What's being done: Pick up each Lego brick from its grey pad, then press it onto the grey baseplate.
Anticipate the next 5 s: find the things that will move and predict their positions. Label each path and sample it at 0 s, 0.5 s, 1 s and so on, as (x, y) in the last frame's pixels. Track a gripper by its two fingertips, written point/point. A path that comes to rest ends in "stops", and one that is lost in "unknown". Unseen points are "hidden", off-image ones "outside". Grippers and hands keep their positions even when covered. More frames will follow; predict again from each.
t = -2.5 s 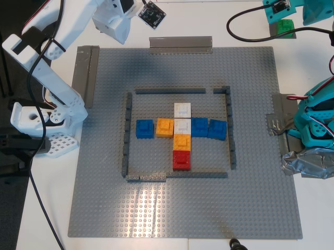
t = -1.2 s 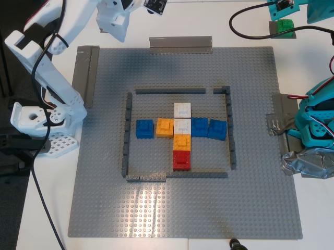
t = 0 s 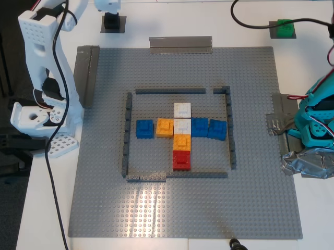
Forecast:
green Lego brick: (285, 28) (285, 28) (285, 28) (285, 28) (285, 28) (285, 28) (285, 28) (285, 29) (286, 29) (287, 29) (284, 21)
robot's left gripper: outside (291, 0)/outside (287, 17)/(285, 4) (288, 19)/(286, 6) (289, 22)/(288, 10) (288, 27)/(287, 15) (287, 31)/(286, 19) (287, 30)/(286, 23) (287, 30)/(287, 27) (288, 29)/(287, 25) (288, 27)/(287, 23)
robot's right gripper: (116, 15)/(116, 15) (112, 15)/(112, 6) (116, 20)/(117, 10) (115, 28)/(116, 18) (114, 23)/(115, 14) (115, 20)/(115, 10) (115, 21)/(114, 11) (114, 21)/(114, 12) (113, 24)/(113, 15) (113, 25)/(113, 18) (113, 24)/(113, 20)

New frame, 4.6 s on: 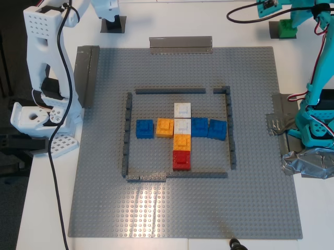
black Lego brick: (113, 21) (114, 16) (124, 10) hidden (169, 76) (172, 85) (176, 93) (180, 95) (182, 97) stops
green Lego brick: (288, 29) (283, 19) (283, 8) (278, 12) hidden (237, 83) (235, 104) (227, 131) (216, 142) (212, 146) (209, 147)
robot's left gripper: (290, 26)/(289, 22) (287, 25)/(286, 22) (287, 5)/(286, 1) (282, 7)/(281, 2) (272, 36)/(269, 31) (249, 70)/(245, 67) (242, 95)/(237, 93) (236, 129)/(231, 128) (216, 141)/(210, 140) (215, 144)/(209, 144) (209, 145)/(204, 144)
robot's right gripper: (113, 24)/(113, 20) (113, 24)/(113, 20) (121, 4)/outside (138, 29)/(142, 25) (155, 68)/(160, 66) (168, 82)/(173, 81) (171, 92)/(176, 92) (175, 95)/(181, 95) (176, 97)/(181, 97) (175, 99)/(186, 98) (171, 99)/(184, 99)

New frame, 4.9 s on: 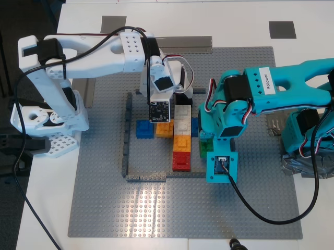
green Lego brick: (209, 147) (209, 147) (208, 147) (205, 144) (205, 144) (204, 142) (200, 142) stops
robot's left gripper: (211, 145)/(205, 144) (208, 145)/(203, 145) (207, 148)/(202, 148) (204, 143)/(199, 143) (204, 143)/(199, 143) (203, 143)/(198, 143) (199, 138)/(194, 138) (199, 139)/(194, 138) (199, 140)/(194, 140) (199, 144)/(194, 143) (199, 144)/(194, 143)
robot's right gripper: (173, 99)/(185, 99) (168, 96)/(178, 96) (160, 84)/(160, 84) (146, 60)/(146, 60) (135, 52)/(135, 52) (124, 39)/(124, 39) (123, 36)/(123, 35) (121, 42)/(121, 42) stops

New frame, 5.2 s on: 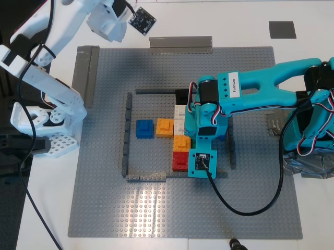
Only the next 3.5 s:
robot's left gripper: (199, 144)/(194, 143) (195, 141)/(189, 140) (196, 138)/(190, 137) (196, 138)/(191, 137) (202, 138)/(182, 135) (190, 100)/(171, 91) (229, 18)/(229, 18) outside

